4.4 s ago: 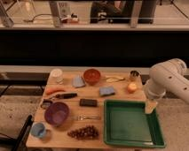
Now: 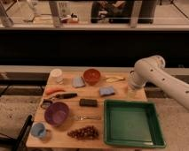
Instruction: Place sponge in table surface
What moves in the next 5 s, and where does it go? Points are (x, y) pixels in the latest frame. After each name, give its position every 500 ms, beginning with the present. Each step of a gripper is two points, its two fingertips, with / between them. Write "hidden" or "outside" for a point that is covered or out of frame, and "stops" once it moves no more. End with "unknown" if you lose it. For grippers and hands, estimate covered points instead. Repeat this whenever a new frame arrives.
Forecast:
robot's right gripper: (127, 98)/(126, 79) (125, 97)/(124, 79) (124, 97)/(121, 78) (122, 96)/(118, 77) (116, 93)/(111, 75) (113, 93)/(108, 76) (110, 94)/(105, 78) (108, 95)/(103, 79) (108, 96)/(104, 81) (110, 96)/(107, 84) (110, 89)/(109, 86)

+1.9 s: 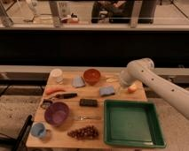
blue sponge: (107, 91) (107, 91) (107, 91) (107, 91) (107, 91) (107, 91) (108, 90) (109, 85) (110, 84) (108, 86) (107, 89)
robot's right gripper: (117, 94)/(113, 76) (113, 93)/(108, 75) (111, 94)/(105, 78) (109, 95)/(103, 79) (108, 96)/(104, 81) (110, 97)/(107, 83) (110, 91)/(109, 86) (112, 83)/(112, 82) (113, 83)/(113, 82) (112, 84)/(112, 83) (111, 91)/(109, 82)

